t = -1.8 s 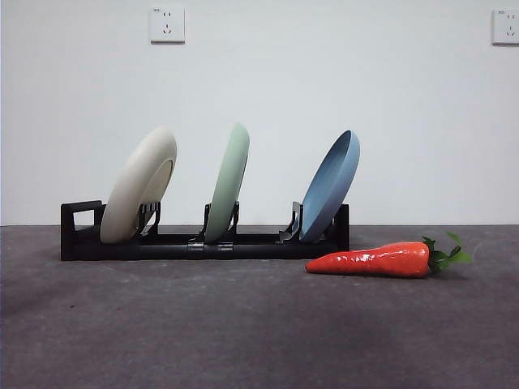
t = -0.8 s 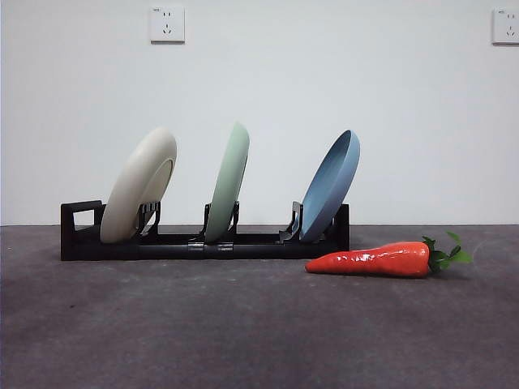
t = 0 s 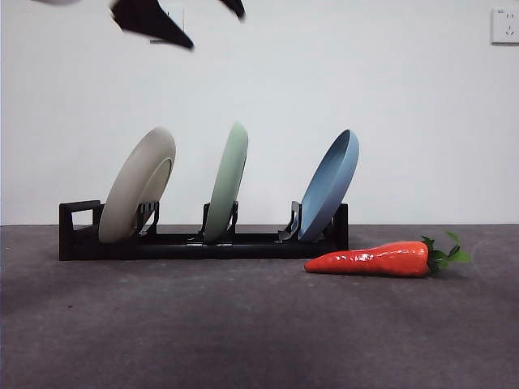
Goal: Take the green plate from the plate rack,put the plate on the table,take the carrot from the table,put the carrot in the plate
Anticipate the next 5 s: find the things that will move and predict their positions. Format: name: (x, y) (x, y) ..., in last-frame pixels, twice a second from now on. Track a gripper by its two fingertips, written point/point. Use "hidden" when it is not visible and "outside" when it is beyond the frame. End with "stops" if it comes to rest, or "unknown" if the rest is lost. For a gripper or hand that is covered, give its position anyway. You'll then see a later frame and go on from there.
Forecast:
green plate: (227, 183) (227, 183) (229, 182) (242, 128) (198, 44) (195, 168) (200, 270) (201, 293) stops
orange carrot with green leaves: (391, 259) (391, 259) (391, 259) (391, 259) (391, 259) (391, 259) (391, 259) (391, 259) (391, 259) (394, 262) (405, 210)
left gripper: (193, 49)/(243, 19) (214, 102)/(253, 89) (238, 144)/(259, 144) (250, 85)/(262, 88) outside (208, 230)/(216, 242) (199, 283)/(210, 306) (220, 216)/(248, 238) outside outside outside
right gripper: outside outside outside outside outside outside outside (408, 103)/(458, 130) (381, 209)/(423, 207) (379, 274)/(400, 266) (379, 222)/(400, 216)

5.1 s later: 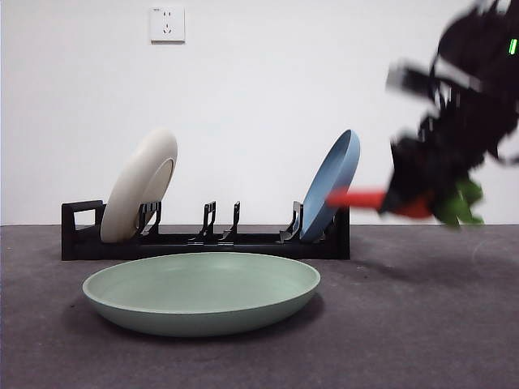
orange carrot with green leaves: (407, 203) (289, 147) (249, 232) (225, 284) stops
right gripper: (379, 214)/(401, 208) (250, 160)/(280, 166) (206, 249)/(253, 241) (205, 220)/(270, 227) (243, 94)/(322, 134) outside outside outside outside outside outside

